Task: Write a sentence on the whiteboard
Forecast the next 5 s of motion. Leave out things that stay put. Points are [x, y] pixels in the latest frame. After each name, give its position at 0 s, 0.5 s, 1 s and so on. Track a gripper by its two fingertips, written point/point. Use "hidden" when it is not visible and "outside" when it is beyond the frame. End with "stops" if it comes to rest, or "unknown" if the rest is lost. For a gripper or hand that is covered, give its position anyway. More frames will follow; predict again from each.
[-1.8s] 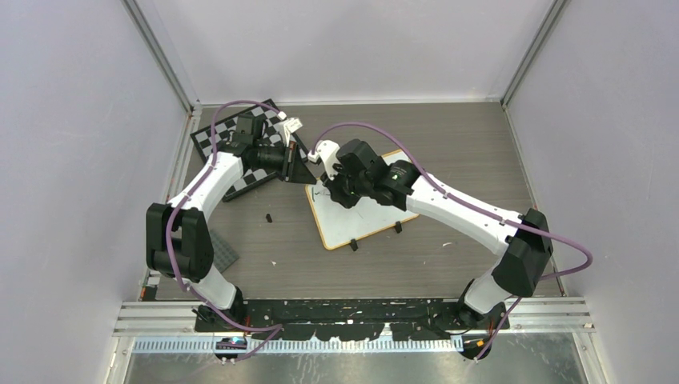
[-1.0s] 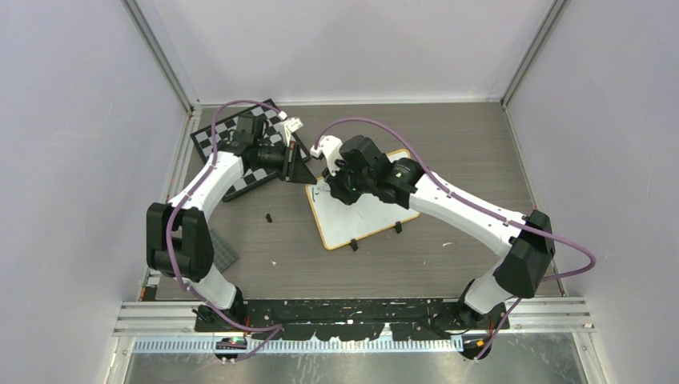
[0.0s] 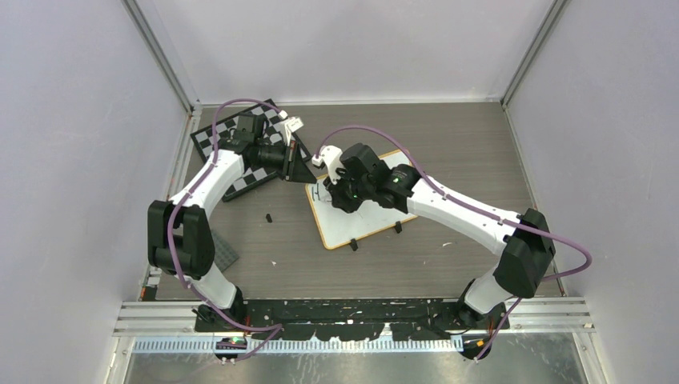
robot's right gripper: [335, 203]/[338, 199] [343, 186]/[346, 183] [345, 200]/[347, 197] [342, 197]/[344, 194] stops

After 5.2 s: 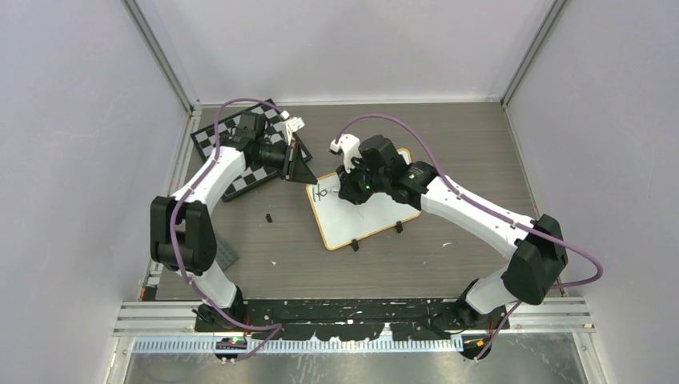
robot's right gripper: [342, 194]/[344, 191] [345, 189]/[348, 186] [346, 195]/[349, 192] [345, 209]/[348, 206] [347, 196]/[350, 193] stops

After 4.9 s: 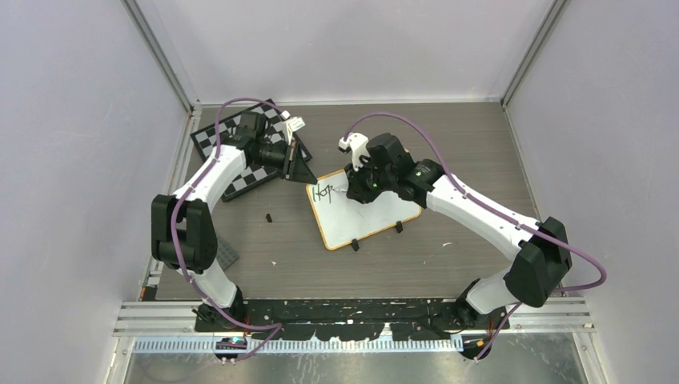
marker pen: [350, 192] [354, 189] [355, 187] [353, 188] [351, 189] [352, 191] [356, 193] [362, 190] [370, 183] stops
robot's right gripper: [349, 195]/[352, 192] [354, 189]/[358, 186] [354, 188]/[357, 186] [352, 189]/[355, 186] [350, 191]/[353, 189] [351, 194]/[354, 192] [354, 199]/[357, 196] [359, 198]/[362, 195] [369, 185]/[372, 182] stops

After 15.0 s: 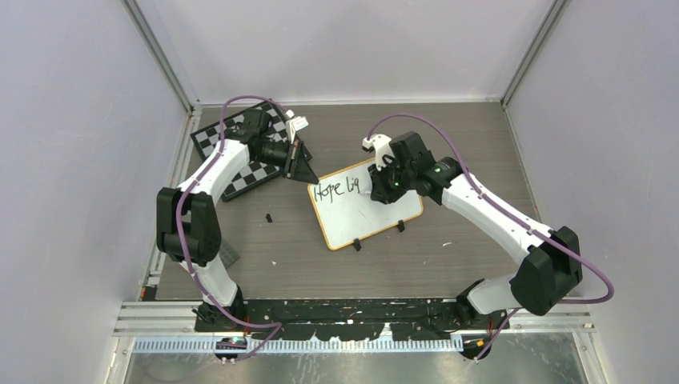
marker pen: [373, 194] [368, 191] [376, 181] [375, 177] [375, 175] [375, 181] [375, 185] [376, 184] [376, 180] stops
robot's right gripper: [373, 197]/[376, 194] [368, 194]/[371, 191] [374, 183]/[378, 181] [375, 182]/[379, 180] [373, 177]/[377, 175] [374, 182]/[377, 180] [375, 189]/[379, 187] [375, 185]/[378, 182] [376, 182]/[379, 180] [378, 189]/[381, 187] [377, 180]/[380, 178]

